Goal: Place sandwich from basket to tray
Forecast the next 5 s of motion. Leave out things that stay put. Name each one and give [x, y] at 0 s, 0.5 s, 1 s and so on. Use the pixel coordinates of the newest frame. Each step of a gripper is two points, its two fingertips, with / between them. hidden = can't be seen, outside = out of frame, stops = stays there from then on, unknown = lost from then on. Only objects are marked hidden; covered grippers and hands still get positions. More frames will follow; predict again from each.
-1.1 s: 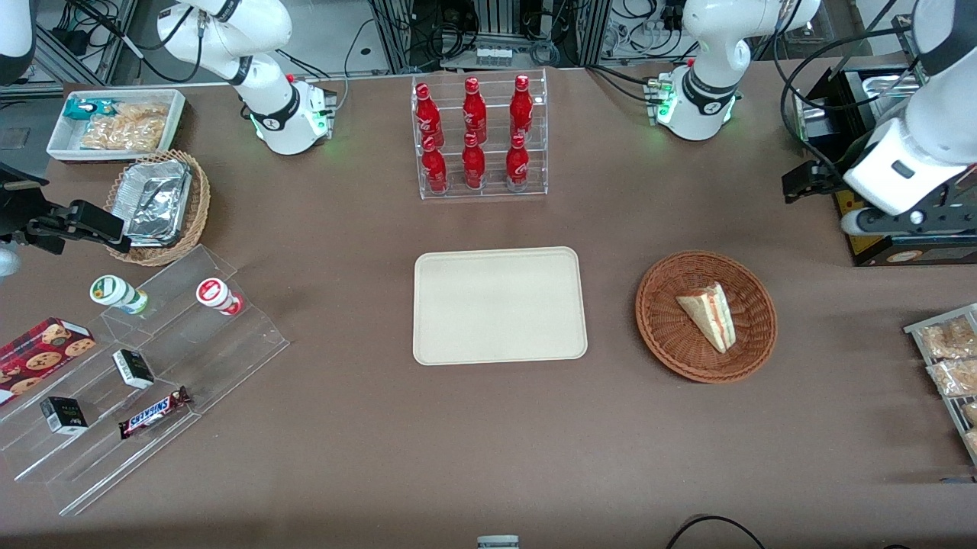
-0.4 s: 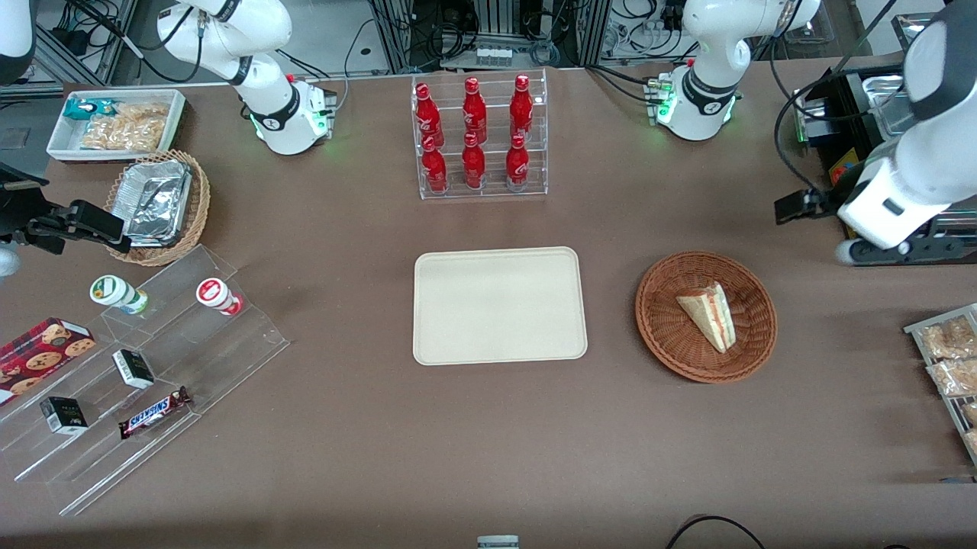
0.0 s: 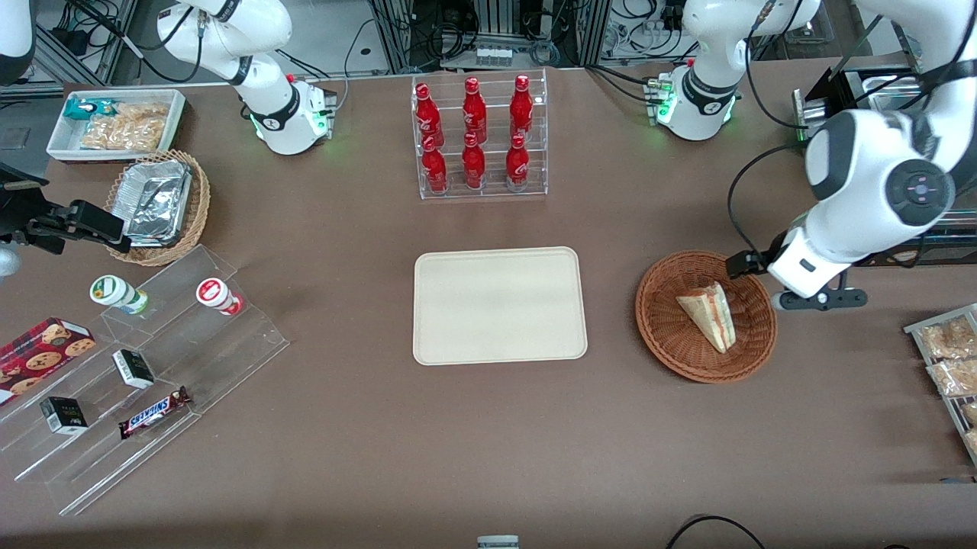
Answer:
wrapped triangular sandwich: [708, 316] [708, 316] [709, 318] [710, 323] [667, 326] [594, 320] [524, 308] [515, 305] [511, 307] stops
gripper: [735, 274]/[784, 271] [712, 298]/[749, 281] [698, 306]/[731, 286] [702, 308]/[716, 299] [678, 305]/[685, 304] [569, 297]/[576, 296] [520, 287]/[526, 286] [509, 287]/[515, 286] [503, 293]/[513, 291] [486, 292]/[526, 285] [524, 271]/[570, 259]

